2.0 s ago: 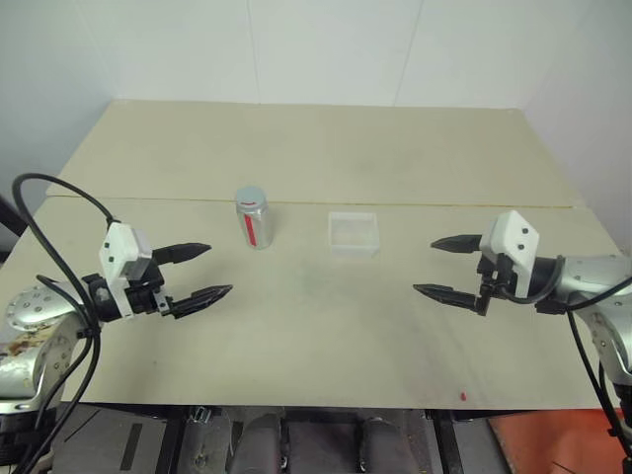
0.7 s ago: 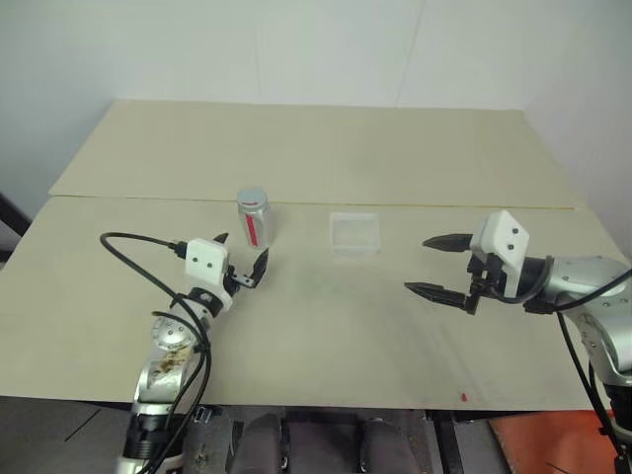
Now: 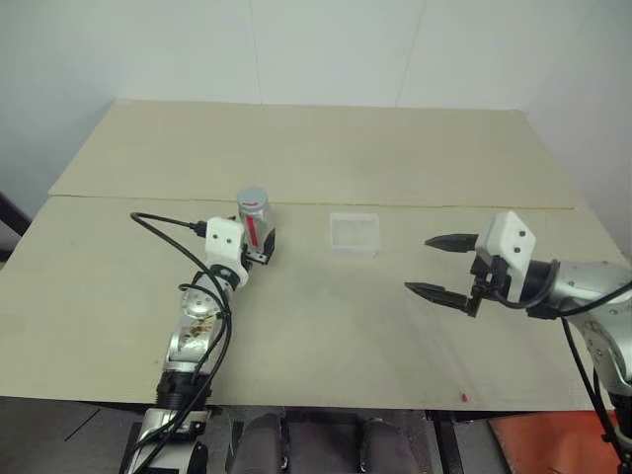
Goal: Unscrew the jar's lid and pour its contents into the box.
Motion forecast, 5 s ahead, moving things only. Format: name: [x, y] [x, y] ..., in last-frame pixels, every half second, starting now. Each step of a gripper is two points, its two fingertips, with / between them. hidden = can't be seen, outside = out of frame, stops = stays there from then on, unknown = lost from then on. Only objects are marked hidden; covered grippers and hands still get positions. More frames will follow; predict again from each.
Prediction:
silver jar with red stripe: [255, 222] [257, 223] [274, 226] [316, 236] [319, 241] [318, 243] [320, 255] [321, 264] [304, 252] [298, 231] [301, 228]
gray lid with red mark: [251, 198] [253, 199] [271, 201] [314, 209] [320, 213] [318, 214] [322, 226] [324, 236] [303, 223] [297, 204] [301, 200]
left gripper: [235, 216]/[275, 227] [240, 210]/[281, 220] [261, 214]/[287, 226] [312, 218]/[325, 247] [317, 222]/[330, 251] [317, 224]/[331, 253] [321, 236]/[333, 268] [322, 244]/[331, 279] [302, 233]/[314, 262] [294, 216]/[311, 239] [296, 213]/[315, 236]
right gripper: [425, 243]/[404, 283] [426, 243]/[404, 283] [401, 224]/[377, 265] [327, 180]/[298, 220] [322, 187]/[294, 221] [310, 194]/[289, 223] [306, 209]/[297, 239] [310, 219]/[311, 256] [319, 204]/[306, 246] [311, 182]/[281, 216] [303, 181]/[277, 207]

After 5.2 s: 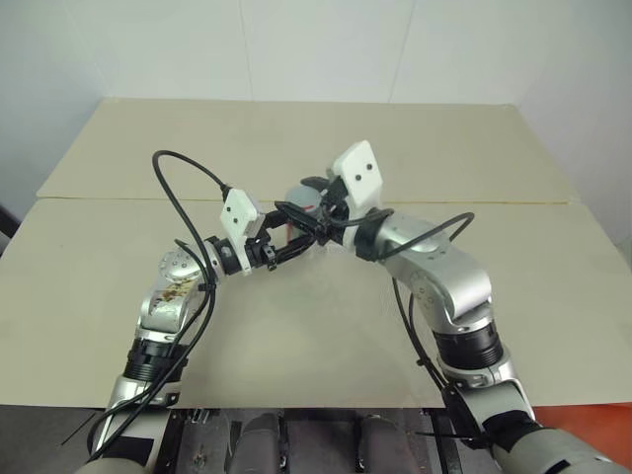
silver jar with red stripe: [302, 227] [306, 243] [315, 276] [310, 259] [304, 241] [298, 222] [304, 244] [311, 272] [310, 267] [298, 240] [296, 226]
gray lid with red mark: [303, 199] [306, 215] [317, 248] [310, 230] [304, 212] [298, 194] [304, 215] [312, 241] [311, 235] [297, 210] [296, 197]
left gripper: [297, 212]/[317, 235] [303, 226]/[320, 252] [316, 257]/[326, 290] [307, 241]/[322, 270] [299, 224]/[318, 249] [290, 207]/[313, 228] [300, 228]/[317, 253] [311, 254]/[322, 284] [308, 247]/[316, 282] [291, 223]/[310, 247] [286, 210]/[310, 231]
right gripper: [300, 181]/[275, 203] [297, 197]/[280, 225] [292, 231]/[296, 271] [296, 213]/[288, 251] [302, 193]/[281, 224] [309, 173]/[274, 198] [302, 195]/[281, 225] [295, 222]/[291, 259] [306, 220]/[298, 272] [332, 206]/[312, 245] [329, 191]/[303, 219]

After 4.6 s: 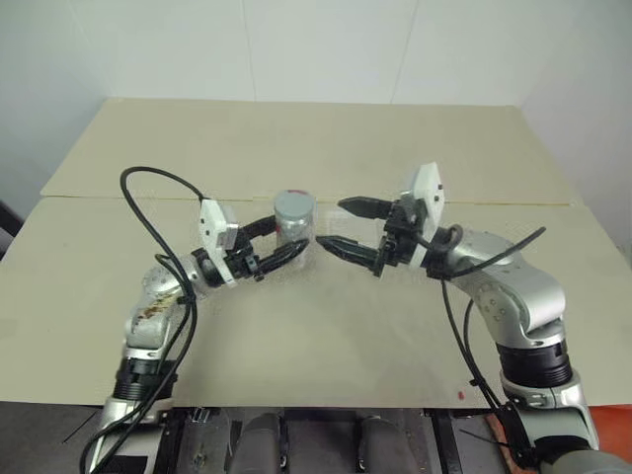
silver jar with red stripe: [295, 234] [297, 224] [298, 214] [299, 212] [299, 210] [293, 209] [289, 210] [291, 211] [293, 212] [294, 216] [292, 227]
gray lid with red mark: [294, 204] [297, 195] [300, 186] [301, 182] [301, 181] [294, 181] [290, 182] [291, 183] [295, 183] [305, 182] [344, 175]
left gripper: [287, 217]/[309, 239] [285, 209]/[310, 229] [283, 200]/[311, 219] [282, 198]/[312, 217] [281, 196]/[311, 215] [277, 196]/[309, 211] [276, 197]/[307, 212] [278, 198]/[308, 215] [281, 199]/[309, 217] [283, 202]/[309, 221] [283, 214]/[306, 236]
right gripper: [338, 202]/[315, 238] [327, 188]/[300, 214] [317, 173]/[285, 190] [315, 170]/[281, 188] [322, 170]/[286, 192] [341, 171]/[303, 193] [338, 164]/[300, 187] [320, 160]/[285, 184] [306, 164]/[276, 184] [304, 165]/[276, 184] [342, 159]/[315, 178]

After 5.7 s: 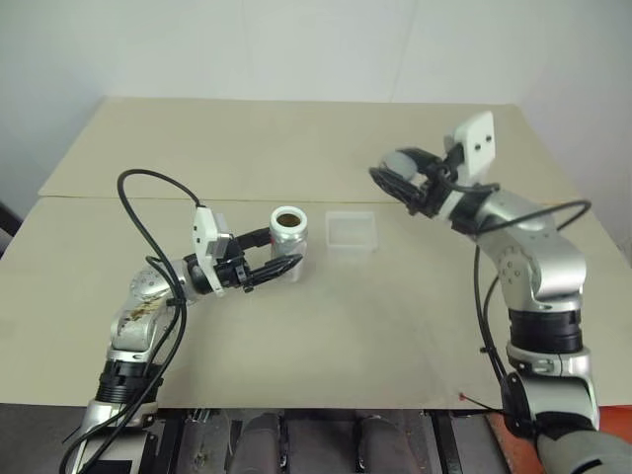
silver jar with red stripe: [288, 244] [298, 215] [314, 186] [340, 176] [366, 196] [327, 207] [287, 218] [267, 228] [275, 234] stops
gray lid with red mark: [399, 166] hidden hidden [429, 240] stops
left gripper: [284, 231]/[302, 257] [295, 206]/[311, 217] [313, 181]/[325, 177] [343, 182]/[357, 165] [374, 204]/[382, 200] [327, 208]/[343, 210] [280, 211]/[304, 219] [254, 218]/[284, 228] [262, 224]/[290, 235] [253, 241]/[284, 263] [212, 255]/[226, 302]
right gripper: [396, 150]/[369, 170] [420, 181]/[390, 195] [428, 188]/[392, 203] [437, 193]/[397, 210] [449, 181]/[405, 196] [442, 183]/[401, 198] [435, 185]/[397, 201] [430, 198]/[397, 218] [431, 211]/[401, 237] [430, 215]/[400, 241] [442, 243]/[417, 273]

